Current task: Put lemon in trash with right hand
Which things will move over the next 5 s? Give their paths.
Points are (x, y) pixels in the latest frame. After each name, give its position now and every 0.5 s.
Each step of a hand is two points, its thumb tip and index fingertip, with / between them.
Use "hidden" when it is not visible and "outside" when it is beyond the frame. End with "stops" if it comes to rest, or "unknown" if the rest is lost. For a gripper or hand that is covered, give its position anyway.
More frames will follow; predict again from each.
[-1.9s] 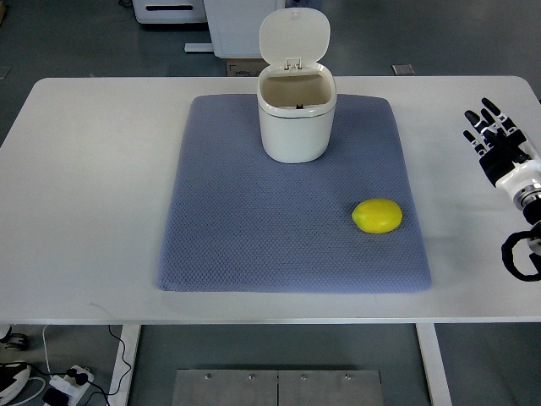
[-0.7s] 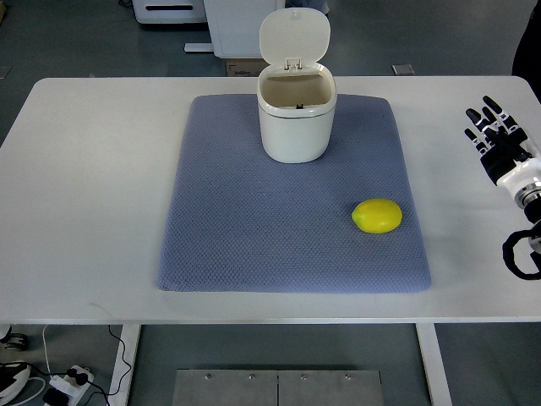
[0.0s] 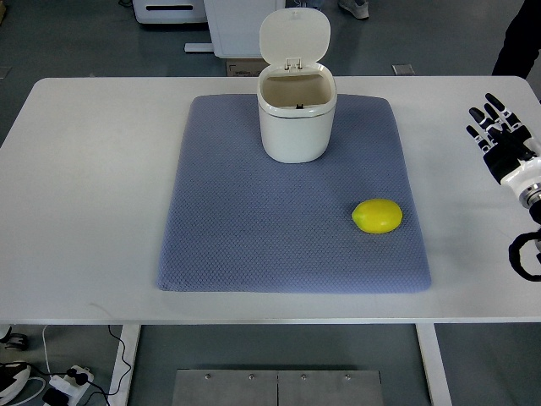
black and white robot hand: (490, 129)/(487, 94) (510, 123)/(507, 80) (518, 122)/(515, 77) (490, 129)/(480, 92) (471, 146)/(467, 112) (452, 163)/(450, 131) (432, 181)/(426, 146) (412, 198)/(403, 161) (401, 203)/(397, 163) (383, 217)/(383, 166) (374, 227)/(377, 173)

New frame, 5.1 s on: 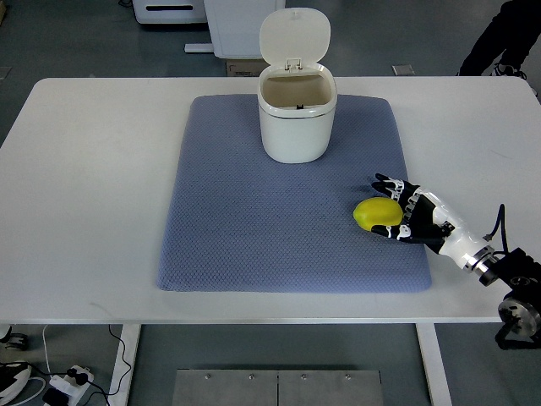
yellow lemon: (379, 214) (380, 211) (401, 173) (422, 134) (428, 92) (411, 59) (382, 48) (349, 50) (316, 62) (310, 68) hidden
black and white robot hand: (372, 228)/(376, 175) (370, 225)/(368, 185) (391, 184)/(390, 148) (412, 142)/(412, 111) (415, 100)/(416, 70) (395, 70)/(394, 39) (365, 62)/(363, 31) (332, 64)/(329, 35) (300, 77)/(295, 49) (294, 82)/(290, 53) (297, 91)/(289, 55)

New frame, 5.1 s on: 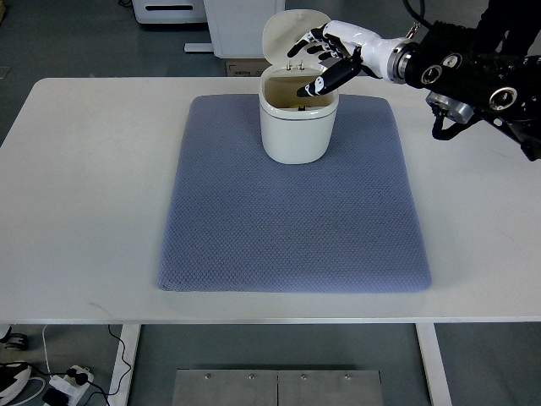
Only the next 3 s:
black and white robot hand: (298, 93)/(288, 56) (299, 103)/(288, 61) (352, 80)/(350, 38) (406, 57)/(412, 14) (423, 78)/(426, 38) (440, 99)/(439, 61) (451, 113)/(447, 76)

